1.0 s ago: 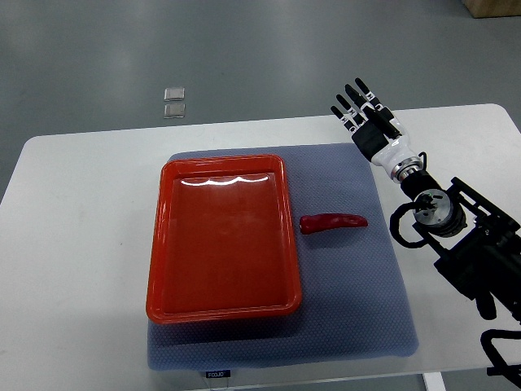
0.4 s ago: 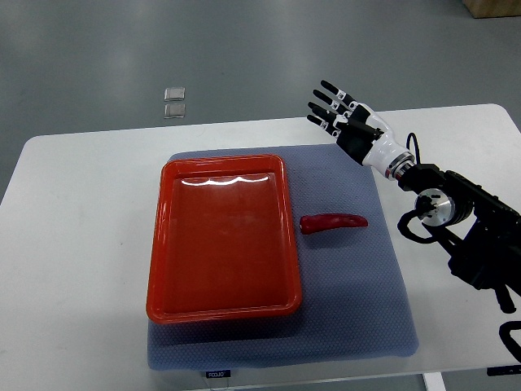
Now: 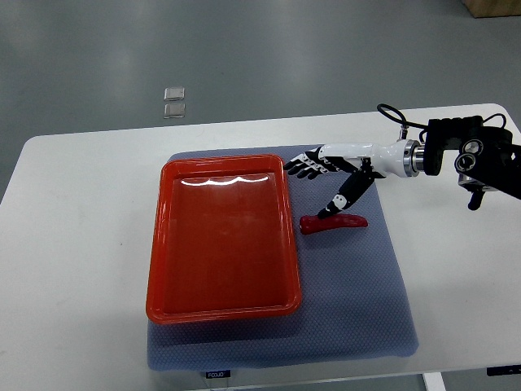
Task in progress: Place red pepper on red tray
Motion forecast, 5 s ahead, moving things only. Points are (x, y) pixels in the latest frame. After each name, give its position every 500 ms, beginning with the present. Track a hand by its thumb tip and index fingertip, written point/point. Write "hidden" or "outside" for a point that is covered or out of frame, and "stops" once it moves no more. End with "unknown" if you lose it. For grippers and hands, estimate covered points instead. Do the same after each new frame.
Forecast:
red pepper: (333, 222) (333, 222) (333, 222) (320, 203) (304, 178) (288, 153) (260, 183) (233, 213) (236, 216) stops
black and white robot hand: (320, 215)/(286, 168) (322, 235)/(286, 190) (326, 241)/(293, 202) (316, 220)/(287, 189) (302, 193)/(277, 169) (289, 166)/(267, 150) (260, 196)/(240, 180) (231, 225)/(212, 209) (234, 226)/(210, 207) (256, 169)/(237, 135) (291, 68)/(289, 28)

